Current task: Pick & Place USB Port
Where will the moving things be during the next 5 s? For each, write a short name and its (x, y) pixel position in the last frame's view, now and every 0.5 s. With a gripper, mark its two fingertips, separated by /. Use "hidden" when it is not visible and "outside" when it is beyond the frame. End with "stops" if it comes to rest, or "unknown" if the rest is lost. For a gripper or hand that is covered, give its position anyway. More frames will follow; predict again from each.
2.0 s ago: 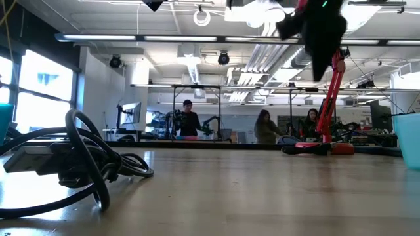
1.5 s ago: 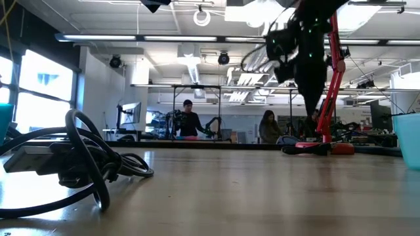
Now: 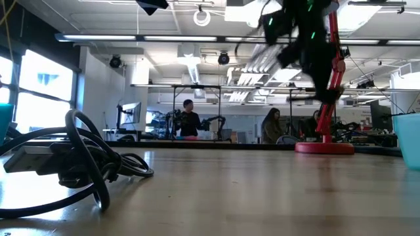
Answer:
coiled black USB cable: (73, 164) (73, 164) (73, 164) (73, 164) (73, 164) (73, 164) (72, 164) (94, 142) (136, 108) hidden hidden
robot's left gripper: (165, 5)/outside (161, 6)/outside (131, 19)/(105, 6) (97, 47)/(62, 36) (118, 71)/(87, 69) (103, 100)/(63, 108) (122, 131)/(74, 142) (126, 183)/(106, 187) (197, 59)/(195, 60) outside outside
robot's right gripper: (324, 100)/(323, 100) outside outside outside outside outside outside outside outside outside outside

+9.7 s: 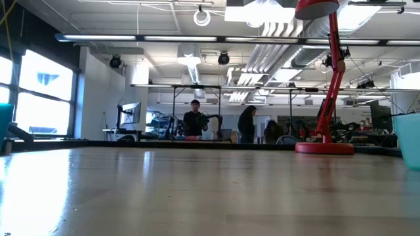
robot's left gripper: outside outside outside outside outside outside outside (86, 25)/(86, 25) (100, 53)/(100, 53) stops
robot's right gripper: outside outside outside outside outside outside outside (353, 5)/(353, 5) (335, 27)/(335, 27) (331, 49)/(331, 49) (329, 58)/(329, 58)

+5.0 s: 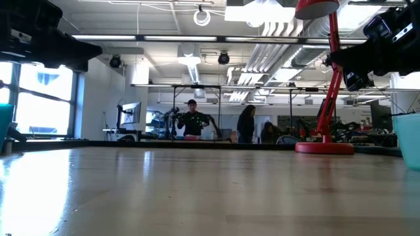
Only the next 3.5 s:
robot's left gripper: (100, 55)/(100, 55) (100, 63)/(100, 63) (99, 63)/(99, 63) (99, 53)/(99, 53) (98, 53)/(98, 53) (110, 40)/(110, 40) (110, 47)/(110, 47) (110, 46)/(110, 46)

